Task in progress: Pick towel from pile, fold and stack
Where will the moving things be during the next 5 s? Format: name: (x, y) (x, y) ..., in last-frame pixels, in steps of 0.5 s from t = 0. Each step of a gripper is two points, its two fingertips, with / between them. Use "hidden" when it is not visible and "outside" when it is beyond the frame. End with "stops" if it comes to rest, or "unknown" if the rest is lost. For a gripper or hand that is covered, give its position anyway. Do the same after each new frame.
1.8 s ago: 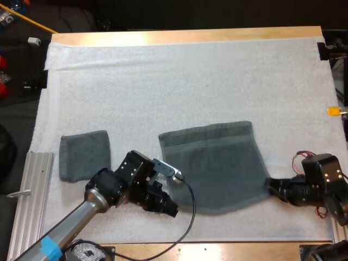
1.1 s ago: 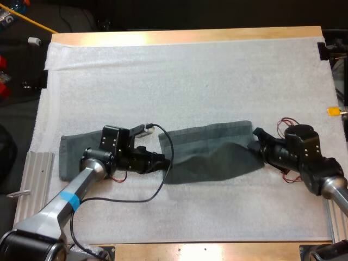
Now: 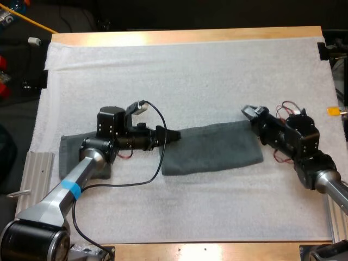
dark gray towel: (210, 148) (210, 148) (210, 148) (210, 148) (210, 148) (210, 148) (210, 148) (218, 149) (238, 151) (245, 152) (235, 153)
robot's left gripper: (175, 136)/(184, 129) (168, 128)/(177, 125) (142, 154)/(158, 154) (133, 168)/(150, 168) (132, 164)/(148, 159) (132, 166)/(147, 160) (132, 166)/(147, 161) (132, 166)/(147, 161) (132, 179)/(149, 175) (132, 182)/(149, 179) (133, 185)/(150, 182)
robot's right gripper: (245, 109)/(258, 118) (246, 117)/(264, 118) (260, 134)/(283, 130) (278, 134)/(304, 130) (278, 130)/(300, 127) (261, 138)/(277, 136) (242, 142)/(257, 140) (249, 146)/(251, 146) (298, 141)/(298, 141) (253, 145)/(254, 144) (231, 148)/(232, 148)

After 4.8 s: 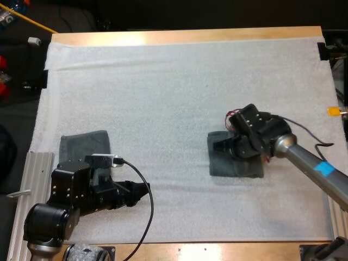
dark gray towel: (235, 153) (235, 154) (234, 154) (234, 154) (234, 154) (234, 154) (234, 154) (234, 154) (234, 154) (234, 154) (226, 153)
robot's left gripper: (132, 185)/(150, 182) (133, 185)/(150, 183) (133, 185)/(150, 183) (133, 185)/(150, 183) (133, 185)/(150, 183) (135, 186)/(151, 183) (150, 168)/(167, 166) (197, 162)/(215, 158) (207, 158)/(225, 150) (209, 161)/(226, 152) (224, 161)/(242, 153)
robot's right gripper: (234, 149)/(234, 149) (213, 148)/(232, 145) (201, 159)/(218, 155) (197, 166)/(215, 164) (216, 159)/(235, 153) (251, 163)/(273, 153) (263, 169)/(286, 160) (258, 174)/(286, 160) stops

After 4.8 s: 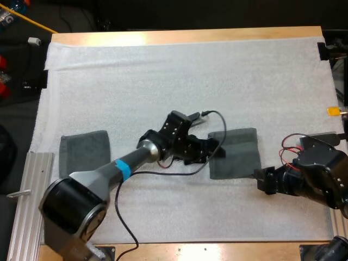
dark gray towel: (234, 154) (215, 151) (196, 148) (157, 145) (106, 144) (88, 147) (79, 154) (80, 155) (81, 157) stops
robot's left gripper: (215, 160)/(232, 150) (227, 162)/(241, 155) (225, 153)/(226, 152) (154, 139)/(155, 139) (100, 140)/(102, 140) (82, 142)/(84, 142) (58, 145)/(80, 144) (64, 147)/(85, 145) (77, 161)/(96, 156) (81, 167)/(100, 161) (77, 140)/(96, 134)
robot's right gripper: (258, 174)/(286, 160) (260, 177)/(288, 163) (260, 177)/(288, 164) (260, 177)/(288, 164) (260, 177)/(288, 164) (260, 177)/(288, 164) (260, 177)/(288, 164) (258, 179)/(285, 165) (252, 182)/(278, 167) (251, 184)/(276, 169) (248, 179)/(273, 164)

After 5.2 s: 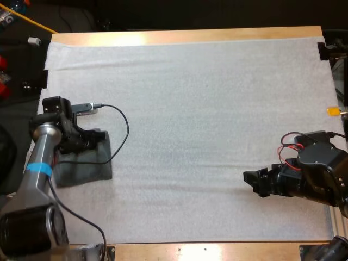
robot's left gripper: (80, 142)/(97, 136) (85, 140)/(102, 133) (66, 113)/(86, 107) (64, 123)/(85, 117) (80, 129)/(103, 129) (60, 161)/(88, 163) (53, 214)/(81, 217) (45, 249)/(76, 254) (48, 245)/(78, 249) (69, 193)/(95, 196) (79, 183)/(102, 186)
robot's right gripper: (247, 176)/(272, 161) (244, 172)/(269, 157) (238, 160)/(263, 143) (267, 123)/(297, 114) (328, 124)/outside (338, 147)/outside (343, 178)/outside outside (347, 221)/outside (334, 186)/outside (319, 182)/outside

